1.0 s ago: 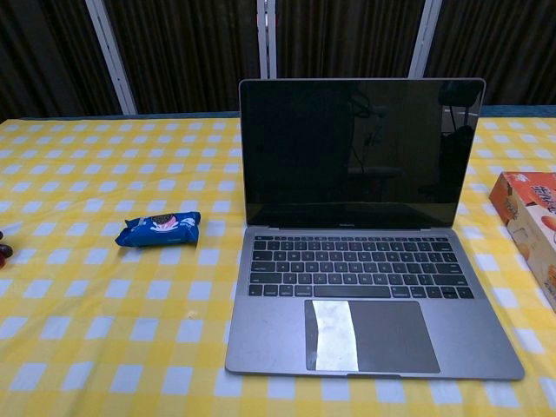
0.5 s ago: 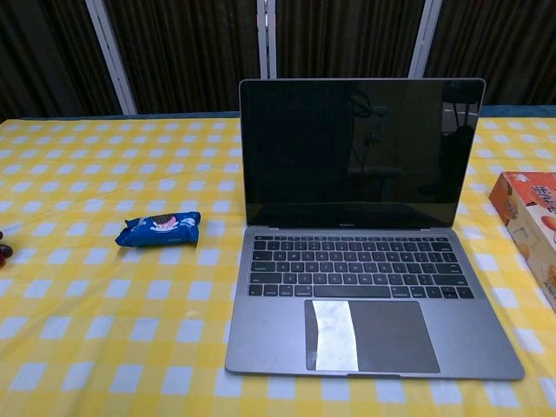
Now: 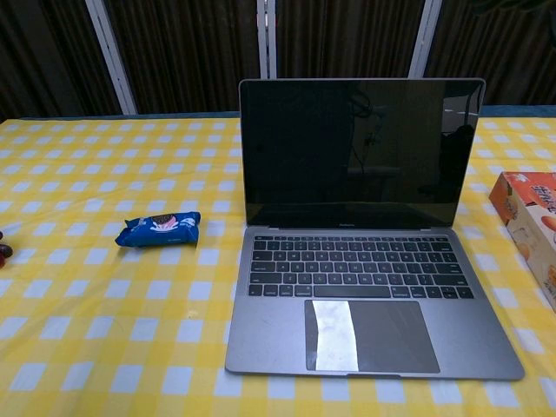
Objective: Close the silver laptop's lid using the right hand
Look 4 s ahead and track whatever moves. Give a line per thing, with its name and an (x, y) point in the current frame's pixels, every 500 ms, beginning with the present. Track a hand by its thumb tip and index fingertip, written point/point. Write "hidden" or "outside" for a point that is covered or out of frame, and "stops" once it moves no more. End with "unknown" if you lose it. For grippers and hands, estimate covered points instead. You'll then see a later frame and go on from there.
silver laptop: (364, 231) (364, 231) (364, 231) (365, 241) (370, 291) (371, 308) (366, 308) stops
right robot hand: outside (431, 24)/(369, 49) (403, 52)/(360, 81) (399, 70)/(353, 99) (420, 144)/(363, 197) (440, 242)/(378, 281) (470, 287)/(401, 310) (498, 189)/(403, 215) outside

